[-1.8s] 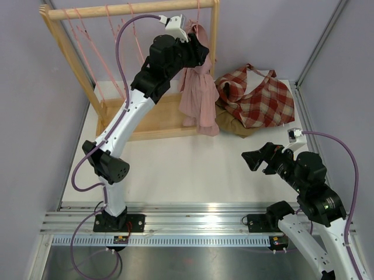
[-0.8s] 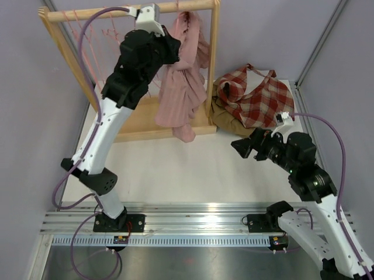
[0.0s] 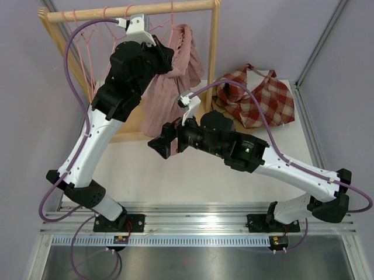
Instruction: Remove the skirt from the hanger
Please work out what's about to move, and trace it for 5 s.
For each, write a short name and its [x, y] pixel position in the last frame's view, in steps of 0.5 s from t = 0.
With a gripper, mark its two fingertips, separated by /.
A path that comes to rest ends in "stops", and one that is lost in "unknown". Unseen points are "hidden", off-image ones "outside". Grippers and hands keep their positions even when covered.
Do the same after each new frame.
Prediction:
pink skirt: [171, 91] [177, 98] [175, 110] [173, 133] [169, 170] [195, 170] [235, 138] [253, 101] [253, 107] [254, 113] [254, 115]
pink wire hanger: [167, 45] [169, 52] [169, 65] [157, 102] [130, 171] [115, 202] [111, 203] stops
robot's left gripper: [172, 51]/[173, 51] [176, 63]/[176, 63] [172, 68]/[172, 68] [161, 76]/[161, 76] [123, 32]/[123, 32] [135, 99]/[135, 99] [151, 141]/[152, 141] [133, 154]/[155, 151] [139, 181]/[162, 180] [144, 185]/[165, 190] [138, 190]/[158, 196]
robot's right gripper: [149, 141]/[167, 128] [164, 115]/[168, 113] [158, 148]/[158, 148] [165, 170]/[165, 170] [171, 216]/[171, 216] [213, 157]/[213, 157] [266, 82]/[266, 82] [274, 26]/[289, 33] [245, 101]/[261, 109] [246, 111]/[263, 121] [247, 118]/[263, 128]

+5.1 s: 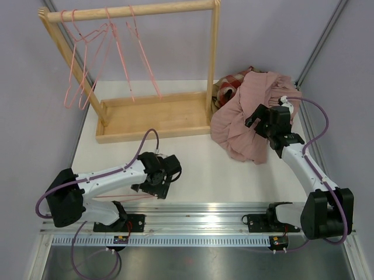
pink wire hanger: [111, 201] [110, 195] [115, 187] [113, 188] [112, 188] [112, 190] [115, 193] [122, 181] [120, 168] [68, 249] [79, 251]
robot's left gripper: [139, 191]/[157, 197] [146, 196]/[148, 196] [170, 152]/[171, 152] [173, 112]/[173, 112] [147, 156]/[168, 165] [141, 175]/[160, 184] [151, 181]/[151, 182] [158, 157]/[158, 157] [152, 132]/[152, 132] [153, 122]/[153, 122] [170, 158]/[172, 159]
robot's right gripper: [247, 120]/[263, 130] [248, 123]/[264, 132] [250, 120]/[267, 130] [253, 119]/[270, 129] [251, 121]/[268, 130] [249, 124]/[266, 133] [249, 126]/[265, 134] [248, 126]/[265, 135] [249, 126]/[266, 134] [249, 125]/[265, 133] [244, 128]/[260, 134]

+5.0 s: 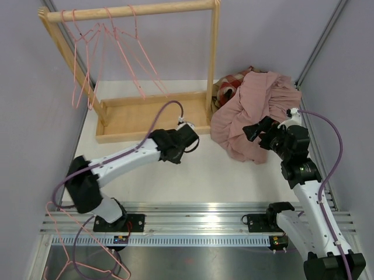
pink wire hanger: [81, 251] [86, 258] [88, 260] [88, 260] [87, 260] [83, 260] [82, 260] [79, 264] [88, 270] [103, 267] [116, 266]
robot's left gripper: [169, 156]/[173, 158] [119, 163]/[140, 152] [124, 164]/[144, 155] [125, 135]/[145, 129] [137, 101]/[156, 98] [147, 87]/[164, 84] [147, 82]/[163, 78] [144, 78]/[160, 75] [144, 74]/[160, 71] [141, 91]/[158, 89] [127, 109]/[148, 107]
robot's right gripper: [244, 128]/[259, 134] [234, 132]/[249, 137] [163, 167]/[175, 155] [142, 258]/[146, 233] [115, 263]/[121, 238] [100, 272]/[104, 247] [97, 271]/[102, 247] [103, 262]/[103, 262] [105, 273]/[105, 271] [120, 258]/[120, 258] [120, 242]/[120, 242]

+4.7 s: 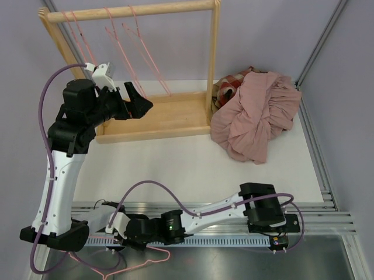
pink wire hanger: [114, 257] [119, 275] [178, 193] [206, 135] [205, 111] [174, 119] [188, 91] [198, 63] [193, 45] [191, 44] [191, 49]
robot's left gripper: [132, 104]/[152, 103] [124, 107]/[145, 104] [96, 108]/[118, 100] [126, 120]/[145, 116] [166, 112]/[184, 115] [155, 112]/[175, 112] [152, 129]/[173, 130] [149, 145]/[168, 146] [149, 151]/[167, 151] stops
robot's right gripper: [126, 242]/[126, 242] [117, 265]/[117, 265] [197, 189]/[197, 189] [254, 132]/[254, 132] [206, 120]/[206, 120] [179, 127]/[179, 127] [209, 95]/[209, 95] [190, 76]/[190, 76] [181, 56]/[181, 56] [187, 69]/[187, 69] [184, 68]/[202, 77]

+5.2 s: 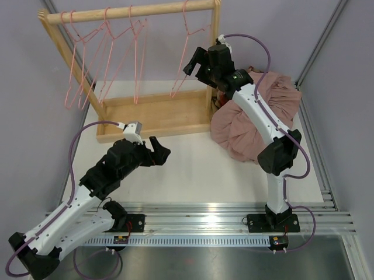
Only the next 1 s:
pink wire hanger: [188, 51] [205, 52] [215, 54]
robot's right gripper: [185, 70]/[203, 79] [207, 74]/[227, 82] [235, 60]/[257, 67]

